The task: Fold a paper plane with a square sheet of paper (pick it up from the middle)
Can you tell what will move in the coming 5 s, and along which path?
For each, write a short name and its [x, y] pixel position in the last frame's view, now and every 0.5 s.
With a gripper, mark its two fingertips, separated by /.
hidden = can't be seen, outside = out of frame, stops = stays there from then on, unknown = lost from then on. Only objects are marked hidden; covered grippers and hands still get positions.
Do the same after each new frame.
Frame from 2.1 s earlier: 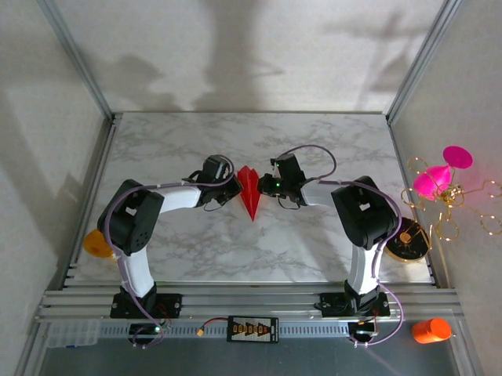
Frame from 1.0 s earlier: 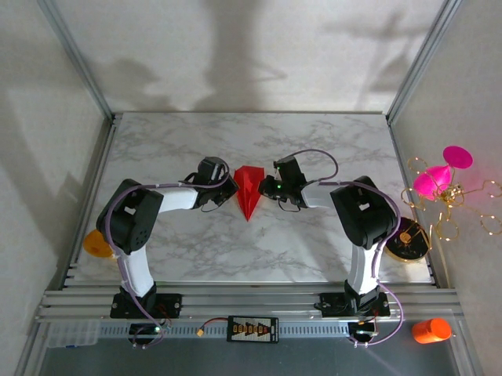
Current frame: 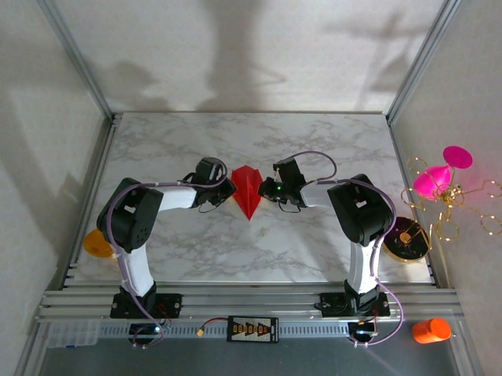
robot's left gripper: [232, 191]/[234, 190] [230, 182]/[235, 177] [242, 186]/[245, 184] [240, 193]/[245, 190] [239, 193]/[246, 190] [241, 196]/[249, 193] [246, 201]/[253, 198] stops

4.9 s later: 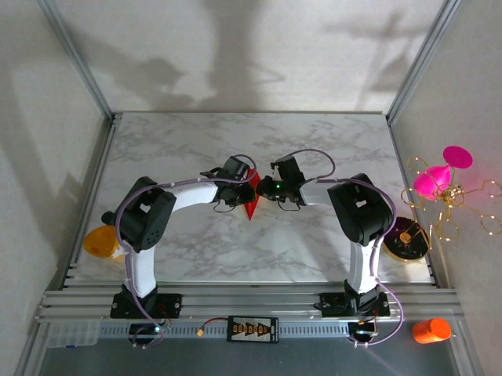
red paper plane: [250, 192] [248, 192] [243, 173] [235, 168] stops
robot's left gripper: [247, 199]/[253, 198] [247, 197]/[248, 197] [241, 177]/[242, 177] [229, 172]/[231, 171] [228, 174]/[232, 174] [228, 176]/[232, 176] [225, 175]/[235, 175] [228, 176]/[235, 176] [228, 171]/[236, 171] [227, 173]/[236, 172] [227, 176]/[234, 176]
robot's right gripper: [256, 191]/[258, 191] [255, 183]/[264, 187] [275, 175]/[289, 181] [279, 172]/[299, 181] [279, 172]/[301, 181] [278, 173]/[299, 183] [277, 175]/[297, 184] [273, 178]/[291, 186] [271, 179]/[288, 188] stops

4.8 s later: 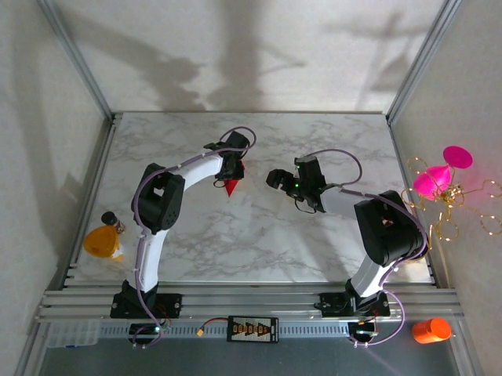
red paper plane: [232, 170] [231, 170] [232, 168] [234, 164] [234, 162] [234, 162] [237, 155] stops
robot's left gripper: [227, 175]/[235, 175] [228, 176]/[232, 175] [229, 174]/[230, 174] [233, 167]/[235, 167] [230, 171]/[236, 171] [228, 171]/[237, 170] [232, 164]/[241, 164] [232, 156]/[243, 155] [214, 131]/[232, 127] [156, 156]/[182, 142] [106, 198]/[129, 177]
robot's right gripper: [270, 179]/[287, 188] [270, 179]/[287, 188] [270, 180]/[287, 189] [270, 180]/[287, 188] [270, 180]/[287, 189] [270, 180]/[287, 189] [270, 181]/[287, 190] [269, 178]/[286, 187] [273, 166]/[294, 175] [293, 149]/[319, 154] [334, 171]/[361, 177]

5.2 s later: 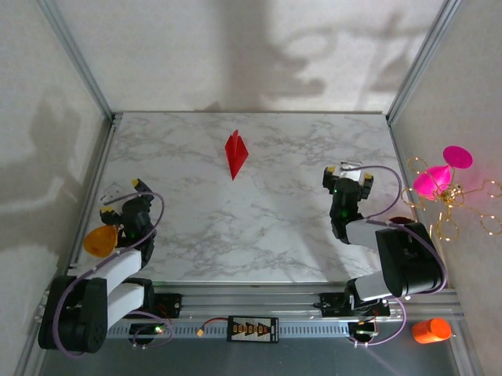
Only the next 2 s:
robot's left gripper: [108, 202]/[131, 182] [126, 189]/[152, 178] [137, 185]/[163, 177] [139, 181]/[166, 174] [139, 182]/[166, 175]
robot's right gripper: [336, 169]/[364, 174] [335, 180]/[363, 183] stops

